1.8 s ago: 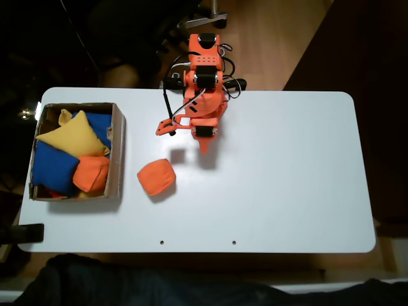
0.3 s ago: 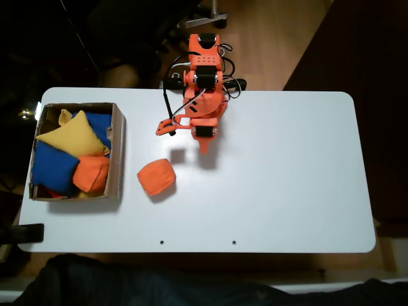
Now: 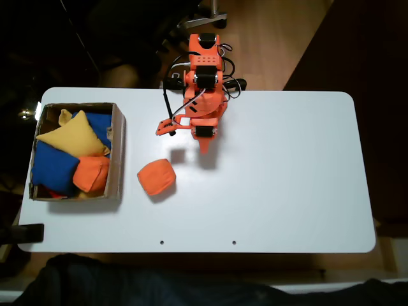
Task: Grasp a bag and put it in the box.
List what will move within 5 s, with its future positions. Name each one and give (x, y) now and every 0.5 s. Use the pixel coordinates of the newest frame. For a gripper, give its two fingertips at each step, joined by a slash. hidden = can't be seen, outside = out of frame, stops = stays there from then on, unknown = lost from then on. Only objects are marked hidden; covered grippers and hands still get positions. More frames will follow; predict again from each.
gripper: (204, 154)/(204, 154) (204, 154)/(204, 154) (204, 154)/(204, 154) (204, 154)/(204, 154) (204, 154)/(204, 154) (204, 154)/(204, 154) (204, 154)/(204, 154) (205, 154)/(205, 154) (203, 161)/(203, 161) (202, 164)/(202, 164) (198, 167)/(198, 167)

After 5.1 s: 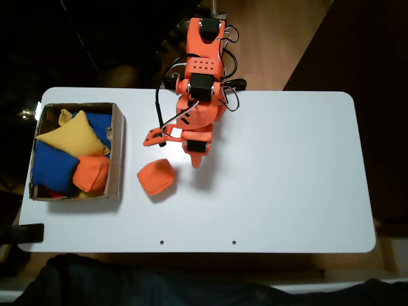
gripper: (197, 168)/(197, 168) (189, 170)/(188, 171) (181, 169)/(175, 181) (179, 164)/(168, 185) (175, 162)/(160, 187) (172, 160)/(155, 188) (170, 160)/(148, 191) (168, 161)/(147, 191) (166, 163)/(145, 193) (166, 168)/(153, 186) (165, 168)/(158, 178)

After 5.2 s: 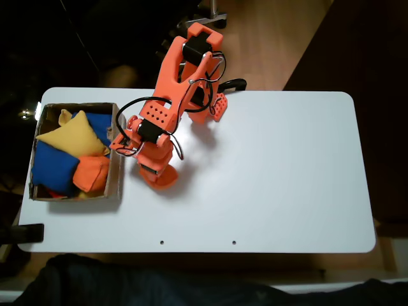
orange bean bag: (160, 173) (162, 172) (161, 174) (163, 174) (163, 171) (156, 166) (140, 159) (121, 148) (96, 134) (73, 124) (56, 118)
gripper: (166, 167)/(160, 176) (166, 168)/(161, 175) (164, 171)/(159, 178) (166, 170)/(161, 177) (166, 167)/(161, 173) (161, 163)/(155, 168) (146, 156)/(139, 160) (128, 149)/(119, 150) (108, 137)/(96, 136) (79, 124)/(65, 121) (53, 114)/(36, 111)

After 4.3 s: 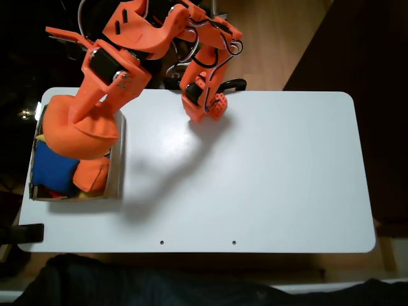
orange bean bag: (80, 126) (63, 120) (46, 114) (36, 112) (37, 116) (43, 122) (52, 121) (59, 123) stops
gripper: (91, 128)/(78, 126) (64, 118)/(48, 115) (44, 113)/(27, 110) (44, 115)/(27, 113) (44, 119)/(28, 118) (48, 124)/(32, 124) (58, 123)/(43, 124) (63, 124)/(50, 125) (67, 124)/(54, 126) (68, 124)/(56, 126) (73, 122)/(42, 129)

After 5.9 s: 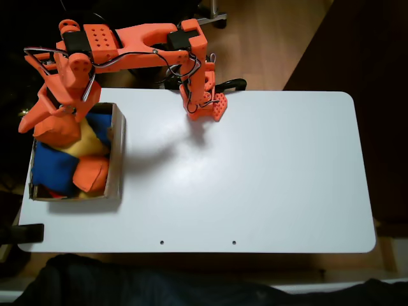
gripper: (77, 122)/(25, 134) (74, 118)/(16, 129) (80, 118)/(33, 125) (86, 119)/(71, 120) (109, 123)/(109, 123) (146, 127)/(146, 127) (182, 139)/(182, 139) (200, 153)/(200, 153) (205, 153)/(205, 153) stops

